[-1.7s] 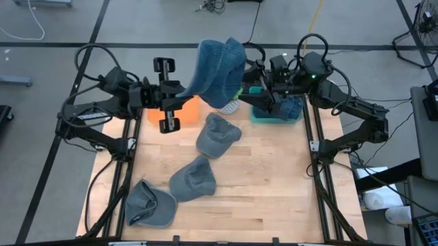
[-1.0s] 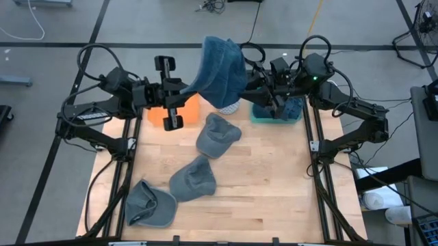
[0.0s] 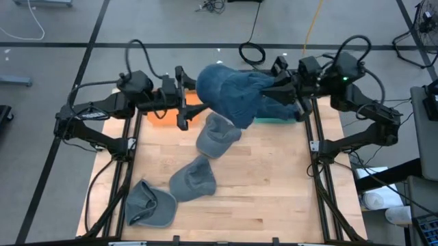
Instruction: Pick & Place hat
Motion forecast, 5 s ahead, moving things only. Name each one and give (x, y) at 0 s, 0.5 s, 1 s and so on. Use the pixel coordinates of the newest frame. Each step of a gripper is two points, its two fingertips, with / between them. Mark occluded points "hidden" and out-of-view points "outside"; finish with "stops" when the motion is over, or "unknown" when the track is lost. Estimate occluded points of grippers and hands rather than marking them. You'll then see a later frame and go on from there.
blue denim cap: (234, 94) (249, 97) (265, 101) (277, 103) (275, 100) (275, 100) (275, 102) (273, 104) (272, 102) (272, 100) (272, 98)
robot's left gripper: (211, 85)/(212, 104) (203, 104)/(202, 122) (182, 96)/(180, 114) (181, 94)/(180, 112) (181, 91)/(180, 110) stops
robot's right gripper: (261, 89)/(260, 88) (281, 96)/(280, 95) (282, 101)/(281, 100) (276, 88)/(276, 87) (269, 84)/(270, 83) (270, 87)/(270, 86) (263, 91)/(263, 90) (263, 95)/(263, 94) (268, 94)/(268, 93) (271, 99)/(272, 98) (278, 90)/(285, 79)

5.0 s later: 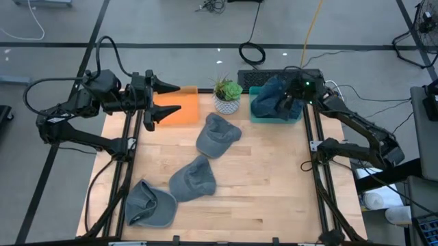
blue denim cap: (272, 98) (272, 101) (272, 105) stops
robot's left gripper: (180, 89)/(181, 107) (180, 89)/(181, 107) (180, 89)/(181, 106) (180, 89)/(181, 107) (180, 89)/(181, 107) (180, 86)/(182, 103) (180, 85)/(182, 103) (180, 86)/(182, 103) (180, 86)/(182, 103) (182, 105)/(182, 120) (185, 124)/(188, 136)
robot's right gripper: (278, 90)/(285, 79) (260, 85)/(268, 74) (259, 93)/(268, 86) (263, 108)/(272, 101) (265, 93)/(275, 85) (269, 94)/(276, 84) (271, 104)/(272, 93) (266, 97)/(269, 82) (249, 100)/(253, 83) stops

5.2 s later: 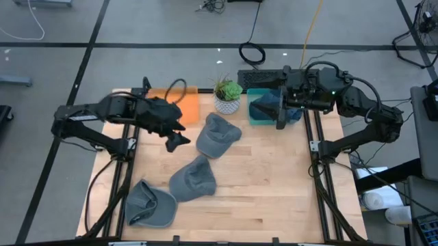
gray baseball cap: (194, 180) (194, 180) (194, 180) (194, 180) (194, 180) (194, 180) (194, 180) (195, 179) (196, 156) (200, 136) (201, 109)
robot's left gripper: (185, 130)/(190, 142) (185, 146)/(191, 158) (181, 159)/(188, 171) (183, 156)/(193, 166) (187, 161)/(196, 173) (190, 162)/(198, 173) (194, 167)/(196, 169) (197, 163)/(197, 163) (196, 140)/(196, 140) (198, 122)/(198, 122) (198, 94)/(198, 94)
robot's right gripper: (250, 103)/(253, 85) (255, 102)/(258, 83) (255, 102)/(257, 84) (255, 104)/(257, 85) (255, 104)/(257, 85) (255, 104)/(257, 85) (255, 104)/(257, 84) (255, 103)/(257, 84) (255, 101)/(258, 82) (255, 98)/(259, 79) (251, 94)/(258, 76)

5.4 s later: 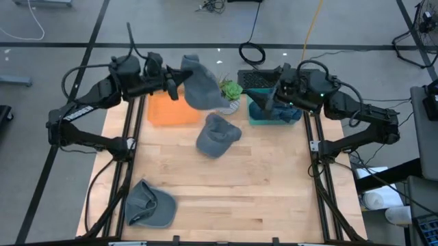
gray baseball cap: (202, 85) (191, 49) (184, 27) (196, 29) (203, 33) (213, 30) (224, 25) (248, 29) (244, 48) (240, 67) (233, 81)
robot's left gripper: (191, 71)/(192, 71) (176, 37)/(176, 37) (160, 11)/(160, 11) (180, 18)/(180, 18) (189, 23)/(189, 23) (189, 23)/(189, 23) (196, 38)/(195, 41) (199, 50)/(195, 59) (188, 48)/(180, 59) (171, 63)/(162, 73) (169, 59)/(162, 77)
robot's right gripper: (245, 90)/(253, 73) (238, 89)/(248, 70) (242, 85)/(252, 66) (237, 79)/(245, 59) (221, 75)/(230, 53) (224, 67)/(226, 63) (233, 59)/(233, 59) (259, 55)/(259, 55) (263, 70)/(263, 70) (266, 80)/(266, 80) (260, 90)/(260, 90)

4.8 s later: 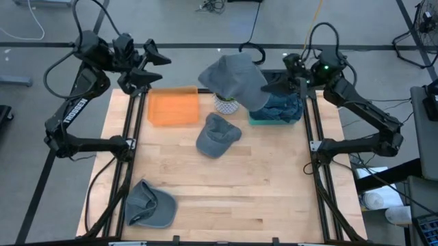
gray baseball cap: (235, 81) (230, 82) (220, 84) (210, 85) (214, 101) (216, 109) (213, 112) (212, 112) (209, 105) (188, 97) (170, 79)
robot's left gripper: (170, 63)/(160, 77) (168, 56)/(165, 76) (171, 46)/(176, 65) (182, 58)/(187, 75) (186, 64)/(189, 81) (189, 93)/(183, 101) (193, 105)/(185, 109) (192, 112)/(191, 113) (184, 100)/(183, 100) (174, 83)/(173, 83) (163, 63)/(162, 63)
robot's right gripper: (262, 89)/(262, 89) (261, 89)/(261, 89) (252, 90)/(252, 90) (241, 89)/(241, 89) (245, 100)/(245, 100) (246, 106)/(246, 106) (242, 110)/(242, 110) (241, 110)/(241, 110) (242, 108)/(240, 108) (247, 80)/(239, 78) (269, 58)/(263, 47)

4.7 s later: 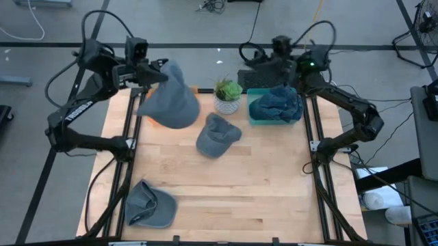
gray baseball cap: (170, 99) (170, 66) (168, 66) (178, 73) (178, 81) (177, 92) (178, 103) (177, 106) stops
robot's left gripper: (168, 78)/(167, 78) (159, 57)/(158, 57) (162, 55)/(162, 56) (177, 63)/(177, 64) (180, 73)/(180, 74) (181, 79)/(182, 79) (175, 93)/(176, 93) (167, 99)/(167, 99) (161, 104)/(165, 103) (157, 89)/(168, 88) (167, 102)/(176, 102)
robot's right gripper: (254, 68)/(246, 65) (277, 57)/(273, 44) (267, 62)/(266, 48) (266, 59)/(265, 45) (264, 59)/(263, 46) (262, 63)/(261, 50) (260, 65)/(258, 53) stops

